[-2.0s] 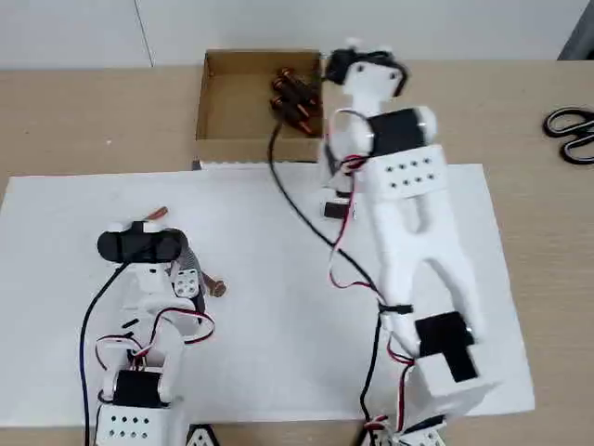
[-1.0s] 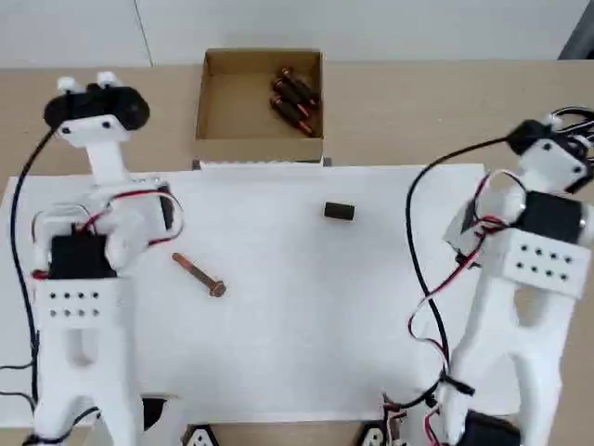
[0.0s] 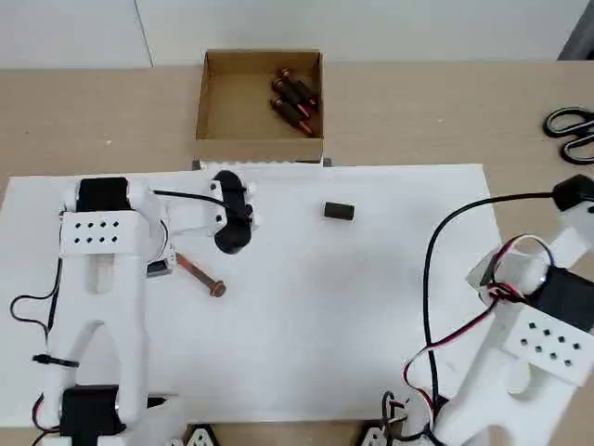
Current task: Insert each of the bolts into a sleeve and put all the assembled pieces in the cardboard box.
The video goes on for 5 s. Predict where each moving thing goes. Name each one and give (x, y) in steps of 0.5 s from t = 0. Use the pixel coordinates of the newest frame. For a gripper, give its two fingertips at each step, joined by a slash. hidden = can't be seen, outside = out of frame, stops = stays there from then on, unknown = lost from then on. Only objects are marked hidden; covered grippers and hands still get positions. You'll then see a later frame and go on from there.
copper-colored bolt: (199, 274) (199, 274) (199, 274) (199, 274) (199, 275) (199, 274) (199, 276) (199, 277) (203, 227) (209, 163) (193, 169)
black sleeve: hidden hidden hidden hidden hidden hidden hidden hidden hidden (449, 243) (448, 262)
left gripper: (154, 232)/(156, 273) (171, 240)/(171, 279) (188, 247)/(186, 285) (202, 255)/(199, 292) (205, 264)/(203, 295) (207, 270)/(205, 284) (212, 272)/(210, 285) (214, 274)/(212, 287) (215, 220)/(218, 232) (215, 151)/(225, 162) (189, 154)/(207, 160)
right gripper: (482, 293)/(497, 298) (482, 293)/(497, 298) (482, 293)/(497, 298) (482, 293)/(497, 298) (482, 293)/(497, 298) (482, 293)/(497, 298) (482, 293)/(497, 298) (482, 293)/(497, 298) (465, 276)/(484, 281) (444, 255)/(468, 259) (435, 261)/(460, 263)

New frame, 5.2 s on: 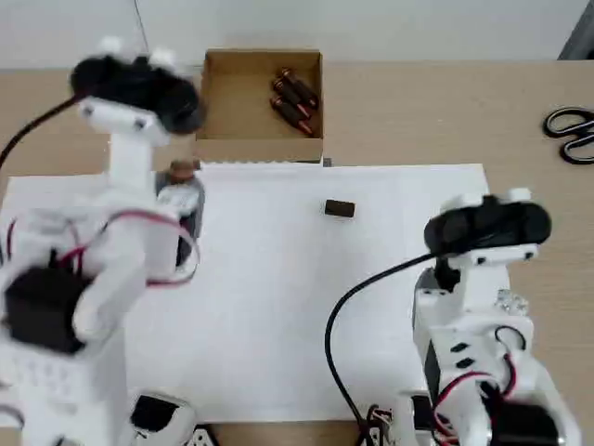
copper-colored bolt: (181, 190) (161, 233) (177, 248) (225, 247) (245, 254) (252, 262) (261, 277) (267, 287) (267, 290) (266, 291) (279, 282)
black sleeve: (447, 274) hidden (329, 261) (284, 283) (275, 292) (273, 293) (270, 293) (269, 293) hidden hidden hidden
left gripper: (171, 174)/(193, 177) (143, 216)/(165, 213) (154, 230)/(173, 224) (206, 228)/(225, 223) (229, 234)/(247, 231) (238, 244)/(256, 241) (249, 261)/(267, 262) (257, 274)/(276, 277) (258, 277)/(278, 279) (252, 271)/(275, 277) (230, 259)/(254, 268)
right gripper: (433, 270)/(459, 271) (389, 266)/(411, 261) (321, 270)/(341, 259) (276, 293)/(295, 278) (264, 298)/(285, 282) (261, 298)/(282, 280) (261, 297)/(281, 280) (262, 296)/(281, 279) (262, 296)/(281, 279) (261, 296)/(281, 279) (274, 290)/(294, 273)

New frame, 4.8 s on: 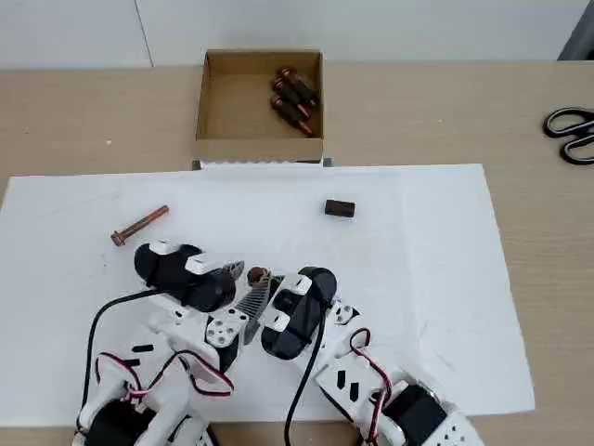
copper-colored bolt: (265, 289) (300, 272) (336, 256) hidden hidden (285, 98) (274, 112) stops
black sleeve: hidden hidden (336, 256) hidden hidden (288, 96) hidden hidden (273, 116) stops
left gripper: (243, 262)/(271, 272) (211, 255)/(230, 261) (179, 247)/(188, 249) stops
right gripper: (261, 296)/(280, 279) (294, 280)/(314, 265) (327, 263)/(347, 251) (322, 196)/(342, 186) (310, 135)/(329, 126) (276, 104)/(293, 92) (265, 116)/(281, 96) (260, 115)/(281, 65) (270, 126)/(302, 75) (308, 149)/(335, 103) (326, 187)/(328, 142)

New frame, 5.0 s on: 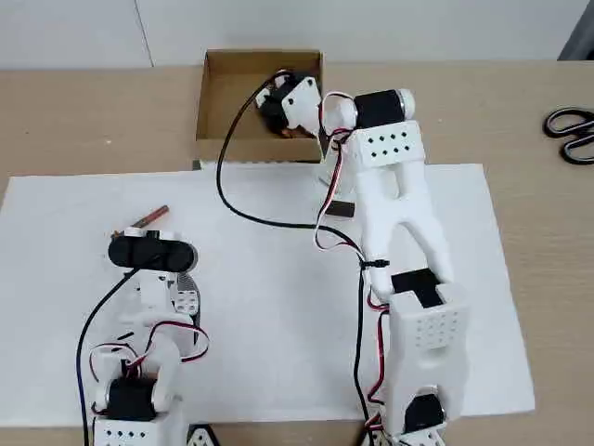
black sleeve: (340, 208) (340, 208) hidden hidden hidden (401, 219) (412, 250) (430, 300) hidden hidden hidden
left gripper: (180, 249)/(189, 251) (172, 249)/(181, 251) (172, 249)/(181, 251) (172, 249)/(181, 251) (172, 250)/(181, 252) (171, 253)/(180, 255) (144, 247)/(156, 248) (100, 234)/(116, 234) (104, 232)/(133, 209) (121, 243)/(135, 206) (127, 243)/(143, 205)
right gripper: (326, 187)/(328, 142) (330, 212)/(323, 169) (331, 219)/(325, 179) (331, 217)/(331, 196) (345, 217)/(346, 199) (378, 223)/(381, 205) (402, 255)/(407, 238) (420, 306)/(426, 288) (439, 318)/(446, 301) stops

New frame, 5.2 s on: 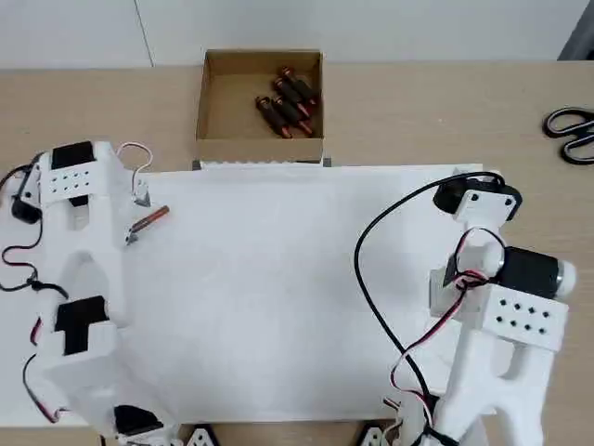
copper-colored bolt: (140, 226) (140, 226) (140, 226) (141, 230) (140, 234) (136, 240) (129, 246) (139, 199) (148, 185) (152, 198) (161, 213)
black sleeve: hidden hidden hidden hidden hidden hidden hidden hidden (465, 277) (440, 274) (371, 270)
left gripper: (130, 242)/(147, 204) (131, 245)/(145, 210) (133, 245)/(143, 215) (132, 240)/(139, 221) (127, 247)/(137, 221) (121, 251)/(131, 227) (116, 252)/(122, 237) (125, 195)/(137, 185) (137, 174)/(154, 170) (142, 189)/(161, 188) (148, 205)/(166, 201)
right gripper: (440, 318)/(447, 301) (440, 318)/(447, 301) (440, 318)/(447, 301) (440, 318)/(447, 301) (440, 318)/(447, 301) (440, 318)/(447, 301) (440, 318)/(447, 301) (445, 306)/(458, 296) (453, 287)/(476, 285) (429, 283)/(451, 278) (363, 280)/(383, 270)

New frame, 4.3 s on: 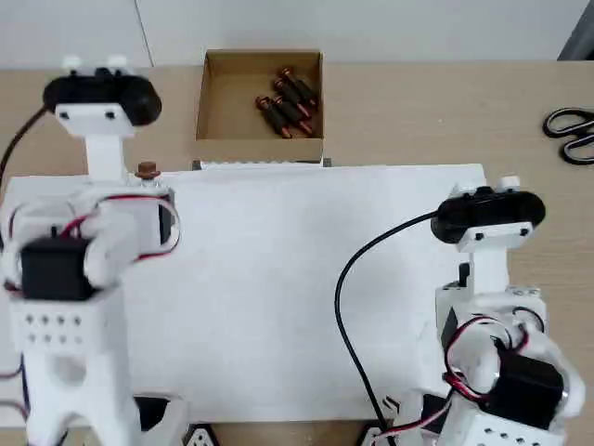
copper-colored bolt: (148, 192) (157, 207) (166, 222) (178, 234) (200, 236) (222, 243) (237, 253) (240, 255) (249, 270) (257, 284) (261, 285)
black sleeve: (467, 276) (399, 272) (330, 267) (275, 266) (269, 279) (269, 284) (272, 282) (266, 287) (266, 286) hidden hidden
left gripper: (139, 183)/(159, 183) (145, 199)/(164, 196) (151, 215)/(169, 208) (160, 228)/(178, 219) (182, 230)/(200, 220) (204, 235)/(222, 225) (219, 241)/(237, 233) (222, 243)/(240, 236) (233, 259)/(252, 254) (242, 273)/(263, 271) (245, 270)/(271, 270)
right gripper: (455, 284)/(478, 282) (389, 281)/(410, 273) (324, 278)/(343, 265) (270, 277)/(287, 260) (262, 289)/(281, 269) (260, 294)/(279, 273) (262, 291)/(281, 270) (258, 295)/(277, 274) stops

